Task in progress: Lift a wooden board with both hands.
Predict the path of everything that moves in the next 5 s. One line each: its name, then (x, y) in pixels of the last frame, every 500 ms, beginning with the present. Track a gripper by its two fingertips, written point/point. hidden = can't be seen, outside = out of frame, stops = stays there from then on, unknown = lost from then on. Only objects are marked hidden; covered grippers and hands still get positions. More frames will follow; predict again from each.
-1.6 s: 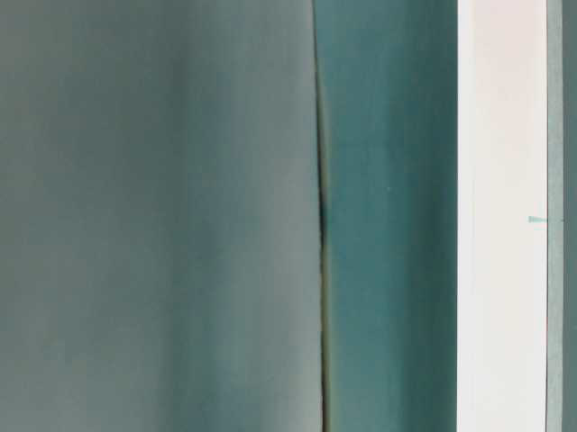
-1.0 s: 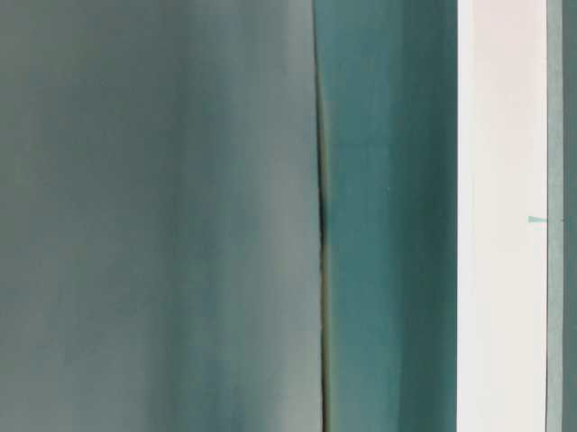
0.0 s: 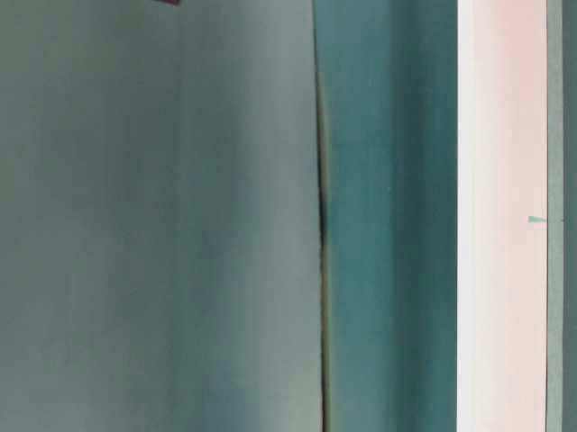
left gripper: outside outside (226, 419)/(224, 430) (261, 410)/(274, 430) (333, 411)/(360, 430) (398, 421)/(436, 430) (455, 429)/(500, 430) (480, 429)/(519, 430) (504, 429)/(538, 430) (514, 430)/(541, 430) (523, 430)/(539, 430)
right gripper: (178, 2)/(171, 0) outside outside (269, 6)/(281, 0) (324, 13)/(349, 0) (379, 17)/(419, 0) (430, 20)/(480, 0) (464, 17)/(508, 0) (498, 14)/(537, 0) (511, 17)/(546, 1) (521, 14)/(536, 5)

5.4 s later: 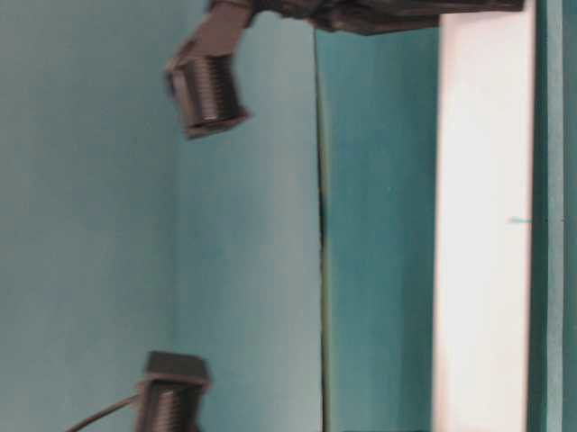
white wooden board: (483, 219) (386, 220) (289, 221) (209, 216) (133, 210) (57, 203) hidden hidden hidden hidden (25, 195)
right gripper: (508, 14)/(523, 5) (408, 12)/(422, 3) (308, 9)/(321, 1) outside outside outside outside outside outside outside outside

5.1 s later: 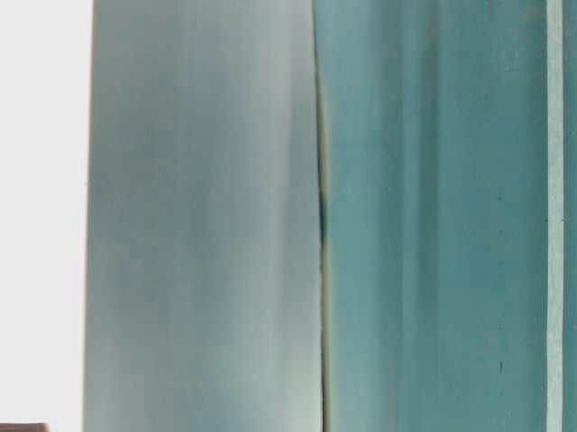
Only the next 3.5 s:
white wooden board: (39, 193) (180, 198) (287, 200) (363, 211) (423, 214) (453, 216) (483, 215) (496, 219)
left gripper: (41, 426)/(47, 429) (192, 423)/(201, 430) (305, 419)/(315, 429) (385, 428)/(399, 430) (439, 430)/(453, 430) (468, 430)/(483, 430) (497, 430)/(512, 430) (512, 430)/(527, 430)
right gripper: outside (194, 0)/(207, 0) (302, 0)/(316, 0) (374, 4)/(388, 0) (440, 6)/(456, 0) (476, 6)/(491, 0) (505, 6)/(521, 0) (517, 11)/(532, 2)

